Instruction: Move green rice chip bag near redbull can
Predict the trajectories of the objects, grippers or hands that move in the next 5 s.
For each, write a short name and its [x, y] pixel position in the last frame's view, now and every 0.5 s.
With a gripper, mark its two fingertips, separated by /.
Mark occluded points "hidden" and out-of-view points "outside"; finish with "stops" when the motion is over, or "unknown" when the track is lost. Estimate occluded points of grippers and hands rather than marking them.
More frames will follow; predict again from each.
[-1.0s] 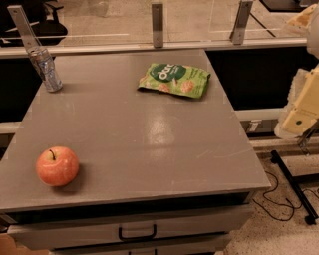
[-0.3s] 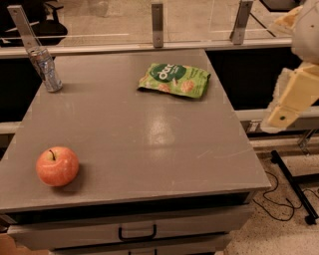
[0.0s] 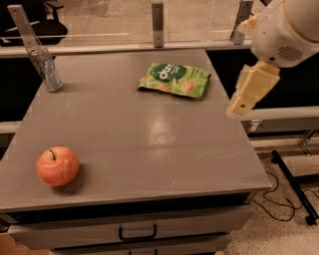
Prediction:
green rice chip bag: [174, 80] [174, 80] [174, 80] [174, 80] [172, 80] [171, 76] [173, 63] [175, 49] [160, 49] [136, 60] [122, 67]
robot gripper with yellow fingers: [233, 114]/[238, 29] [198, 101]/[209, 32] [179, 100]/[192, 47] [176, 104]/[187, 60] [175, 100]/[183, 68] [175, 91]/[181, 70] [179, 74]/[184, 56] [183, 57]/[187, 41] [169, 55]/[173, 39] [146, 64]/[149, 49] [131, 70]/[134, 57]

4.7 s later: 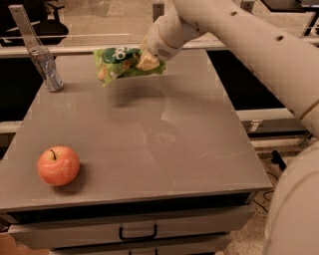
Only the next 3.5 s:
green rice chip bag: [129, 63] [119, 69] [111, 72] [104, 73] [100, 74] stops
robot gripper with yellow fingers: [138, 67]/[141, 52] [127, 72]/[130, 59] [117, 74]/[121, 62] [109, 76]/[113, 63] [105, 78]/[110, 64] [103, 80]/[109, 63] [103, 85]/[113, 49] [120, 69]/[134, 29]

